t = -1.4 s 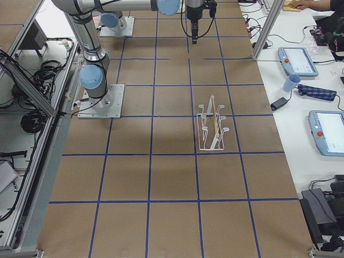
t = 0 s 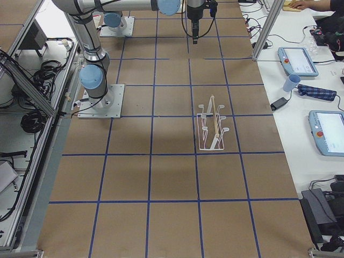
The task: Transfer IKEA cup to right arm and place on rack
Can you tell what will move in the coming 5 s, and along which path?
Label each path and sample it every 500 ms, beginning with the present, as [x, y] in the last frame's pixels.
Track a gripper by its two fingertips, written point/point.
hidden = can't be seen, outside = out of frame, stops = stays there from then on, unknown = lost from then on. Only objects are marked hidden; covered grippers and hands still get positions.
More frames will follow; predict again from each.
robot's left gripper: outside outside outside outside outside outside outside/[177, 2] [180, 0]/[177, 3] [179, 2]/[178, 3] [179, 1]/[179, 1] outside

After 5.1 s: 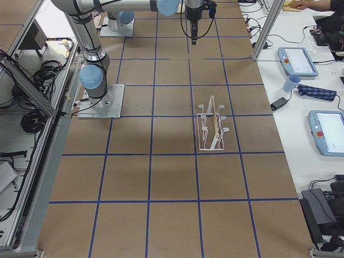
robot's left gripper: outside outside outside [182, 2]/[182, 2] outside outside stops
robot's right gripper: [194, 33]/[194, 44] [194, 33]/[194, 44] [193, 33]/[191, 45] [190, 31]/[184, 46] [187, 21]/[178, 36] [190, 6]/[178, 19] outside/[182, 7] outside/[182, 1] outside outside outside

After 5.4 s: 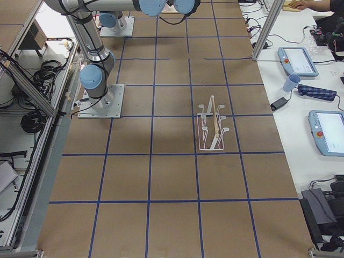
light blue cup: hidden hidden hidden hidden hidden hidden hidden [183, 35] [187, 46] [195, 67] [202, 86]
robot's left gripper: outside outside outside outside outside outside outside [175, 2]/outside outside/[176, 0] outside outside
robot's right gripper: outside outside outside outside outside outside outside/[179, 1] [186, 12]/[180, 24] [194, 42]/[191, 52] [201, 62]/[200, 71] [206, 78]/[206, 88]

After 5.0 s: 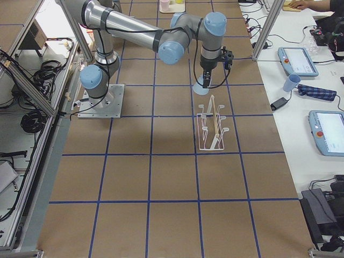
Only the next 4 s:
light blue cup: [202, 86] [202, 94] [202, 102] [202, 106] [201, 109] stops
robot's right gripper: [206, 78]/[205, 88] [206, 87]/[207, 97] [205, 95]/[205, 104] [205, 98]/[205, 108] [206, 97]/[206, 110] [205, 89]/[205, 103] [195, 66]/[195, 80] [187, 41]/[187, 53] [185, 29]/[184, 41]

